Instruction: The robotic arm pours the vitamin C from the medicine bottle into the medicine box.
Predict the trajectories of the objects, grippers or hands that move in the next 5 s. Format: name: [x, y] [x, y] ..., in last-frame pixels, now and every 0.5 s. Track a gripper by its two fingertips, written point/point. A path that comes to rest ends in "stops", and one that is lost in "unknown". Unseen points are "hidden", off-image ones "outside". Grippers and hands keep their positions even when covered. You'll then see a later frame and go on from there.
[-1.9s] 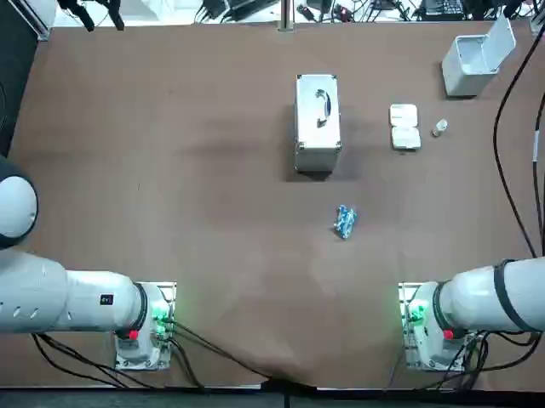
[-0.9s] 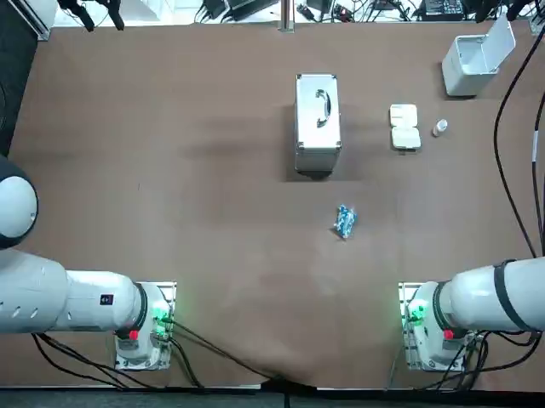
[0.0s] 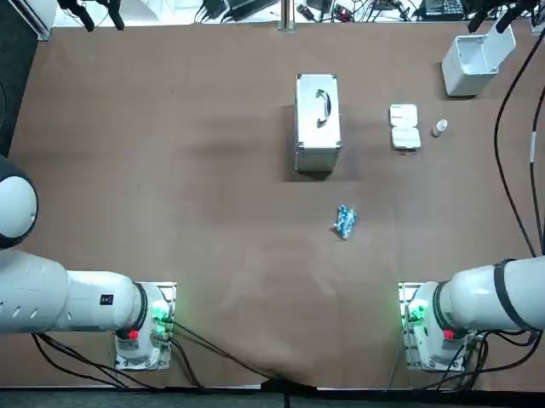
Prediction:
right gripper: [471, 31]/[499, 31] [473, 37]/[497, 38] [471, 49]/[490, 48] [468, 64]/[482, 58] [467, 78]/[478, 69] [464, 92]/[472, 79] [457, 107]/[466, 92] [450, 122]/[459, 103] [445, 130]/[452, 112] [440, 133]/[448, 114] [437, 134]/[446, 116]

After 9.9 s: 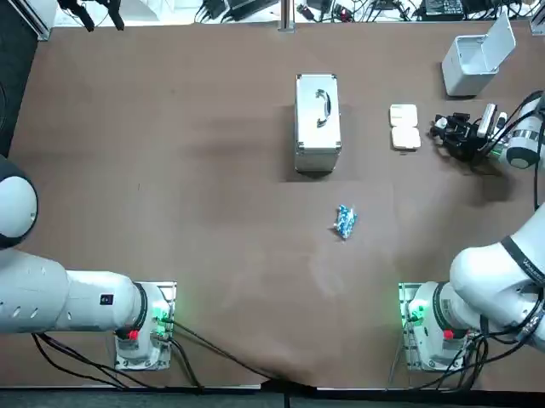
small white medicine bottle: [439, 126] [441, 120] [441, 110] [438, 102] [434, 93] [435, 82] [436, 76] [435, 71] [431, 73] [429, 79] [427, 84]
right gripper: [430, 130]/[436, 118] [432, 124]/[438, 112] [432, 114]/[438, 103] [428, 108]/[434, 97] [424, 100]/[430, 89] [425, 91]/[431, 81] [427, 88]/[432, 78] [427, 84]/[431, 74] [424, 85]/[428, 75] [424, 91]/[427, 81] [424, 96]/[427, 86]

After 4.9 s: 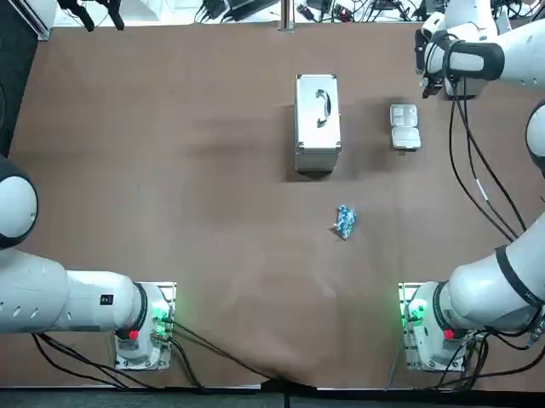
right gripper: [424, 96]/[427, 86] [424, 98]/[426, 88] [423, 100]/[425, 90] [423, 102]/[425, 92] [422, 104]/[423, 94] [421, 108]/[422, 97] [420, 111]/[422, 101] [419, 115]/[421, 105] stops

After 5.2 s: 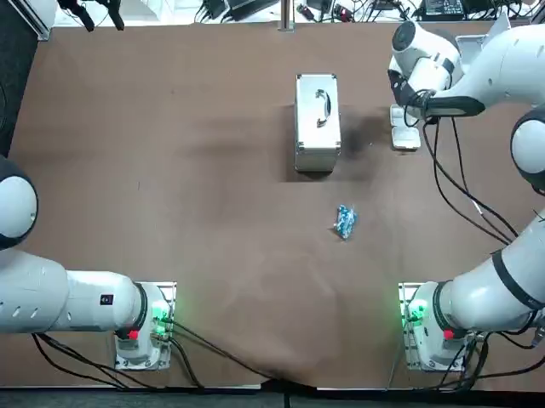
small white medicine bottle: hidden hidden hidden [431, 93] [436, 88] [445, 83] [447, 83] [443, 89] [442, 99] [440, 108] [439, 115]
tiny white vitamin pill: [370, 145] [371, 167] [376, 165] stops
right gripper: [419, 116]/[421, 106] [426, 109]/[427, 99] [427, 106]/[429, 96] [427, 107]/[430, 96] [430, 101]/[434, 91] [437, 95]/[442, 85] [437, 93]/[443, 82] [433, 97]/[439, 87] [431, 106]/[438, 95] [430, 115]/[437, 104] [429, 121]/[436, 109]

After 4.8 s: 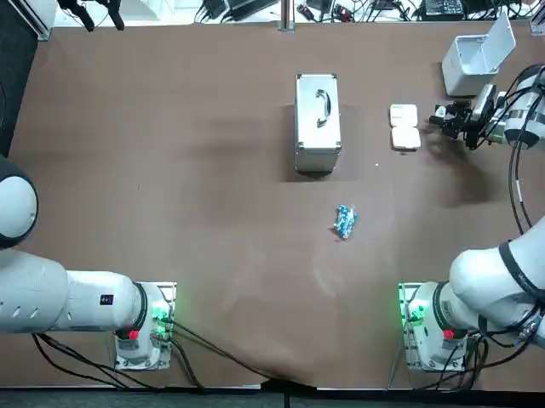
small white medicine bottle: [439, 113] [439, 116] [438, 120] [438, 123] stops
right gripper: [429, 120]/[436, 108] [429, 122]/[435, 111] [429, 125]/[435, 113] [428, 128]/[435, 116] [428, 130]/[435, 117] [429, 131]/[438, 116] [433, 132]/[443, 115] [437, 133]/[448, 116] [441, 133]/[451, 115] [445, 131]/[456, 112] [452, 123]/[462, 103]

